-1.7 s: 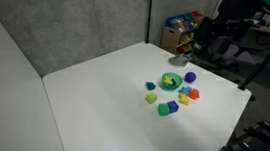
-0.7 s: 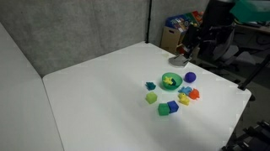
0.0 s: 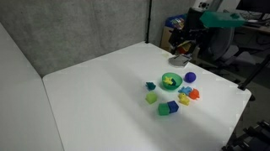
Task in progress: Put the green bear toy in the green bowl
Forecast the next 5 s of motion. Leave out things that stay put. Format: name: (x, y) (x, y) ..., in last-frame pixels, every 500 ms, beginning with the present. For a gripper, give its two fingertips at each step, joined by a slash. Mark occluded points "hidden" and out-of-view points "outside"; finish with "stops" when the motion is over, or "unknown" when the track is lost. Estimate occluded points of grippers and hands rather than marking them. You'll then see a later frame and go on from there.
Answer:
dark green bear toy: (151, 86) (151, 86) (151, 86) (151, 86) (151, 86) (151, 86) (151, 86) (150, 83) (150, 78) (152, 70) (159, 67)
gripper: (190, 53)/(173, 55) (172, 60)/(158, 63) (161, 68)/(149, 72) (158, 72)/(148, 76) (158, 79)/(148, 84) (158, 81)/(149, 86) (158, 82)/(149, 87) (156, 85)/(150, 89) (153, 80)/(149, 83) (155, 71)/(150, 73) (162, 65)/(158, 67)

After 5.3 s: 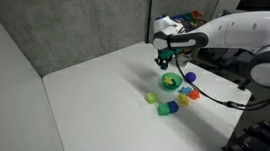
dark green bear toy: (164, 66) (167, 69) (175, 73) (187, 79) (189, 79) (185, 76) (180, 74) (176, 75) (176, 78) stops
gripper: (167, 66)/(162, 68) (170, 69)/(166, 71) (178, 73)/(173, 75) (192, 79)/(187, 81) (196, 79)/(190, 81) (190, 76)/(185, 77) (184, 75)/(179, 76) (179, 74)/(173, 76) (180, 67)/(168, 69) (179, 61)/(166, 63) (183, 62)/(170, 64)

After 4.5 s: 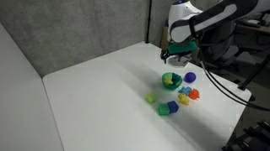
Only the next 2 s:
gripper: (179, 61)/(166, 63) (183, 61)/(169, 63) (194, 64)/(180, 66) (212, 52)/(198, 56) (228, 34)/(212, 37)

